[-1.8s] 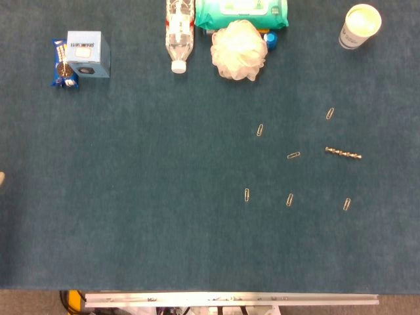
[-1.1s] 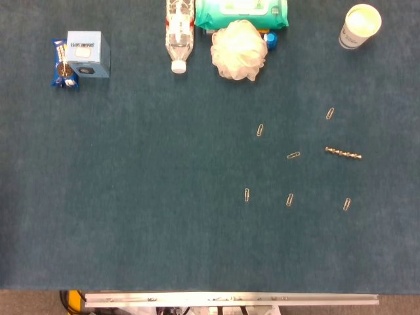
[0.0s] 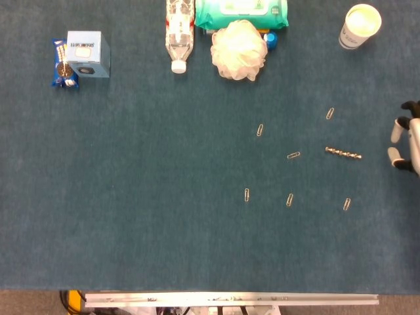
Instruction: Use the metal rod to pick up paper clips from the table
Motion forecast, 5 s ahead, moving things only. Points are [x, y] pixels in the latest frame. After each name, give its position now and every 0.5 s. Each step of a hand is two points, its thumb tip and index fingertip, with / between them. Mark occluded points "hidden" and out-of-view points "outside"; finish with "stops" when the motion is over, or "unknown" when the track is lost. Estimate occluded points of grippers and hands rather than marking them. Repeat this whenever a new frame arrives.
right robot hand: [391, 150]/[394, 140] [376, 158]/[378, 137] [370, 164]/[371, 144] [363, 163]/[364, 144] [358, 162]/[358, 146] [358, 161]/[358, 145] [357, 162]/[356, 147] [355, 162]/[355, 147] stops

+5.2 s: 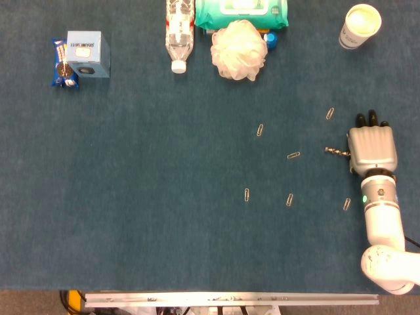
beaded metal rod: [343, 153] [343, 151] [342, 150] [348, 148] [348, 133] [353, 121] [348, 116] [329, 118] [304, 132] [303, 146] [307, 156]
paper clip: [330, 114] [330, 114] [330, 114] [330, 114] [330, 114] [330, 114] [330, 113] [313, 116] [287, 131] [286, 146] [290, 156]
right robot hand: [353, 159]/[352, 150] [352, 157]/[352, 149] [355, 156]/[355, 148] [360, 152]/[359, 144] [359, 137]/[358, 129] [363, 125]/[362, 117] [357, 120]/[356, 113] [341, 121]/[339, 114] [316, 134]/[314, 127] [314, 148]/[312, 141] [318, 158]/[316, 151]

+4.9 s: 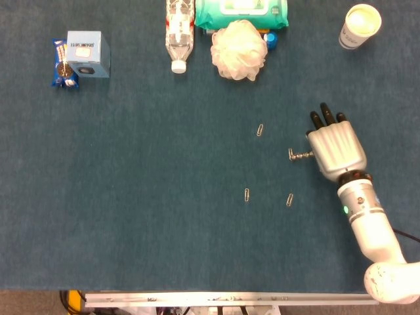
beaded metal rod: [308, 155] [306, 162] [309, 178] [307, 188] [305, 190] [308, 183] [332, 166] [355, 155] [365, 160] stops
paper clip: [291, 154] [289, 162] [291, 179] [291, 188] [289, 192] [291, 185] [314, 166] [337, 154] [346, 154] [350, 152] [350, 152]
paper clip: [296, 156] [294, 163] [297, 180] [296, 189] [294, 192] [296, 185] [320, 168] [342, 156] [352, 156] stops
paper clip: [289, 199] [289, 199] [289, 199] [289, 199] [290, 199] [293, 192] [315, 174] [337, 161] [343, 158] [346, 156] [346, 156]
right robot hand: [318, 157]/[316, 150] [317, 163]/[314, 156] [321, 179]/[318, 172] [319, 188]/[315, 181] [316, 191]/[312, 184] [319, 185]/[316, 177] [344, 169]/[341, 161] [367, 158]/[365, 151] [375, 164]/[371, 143] [398, 155]/[396, 127] outside

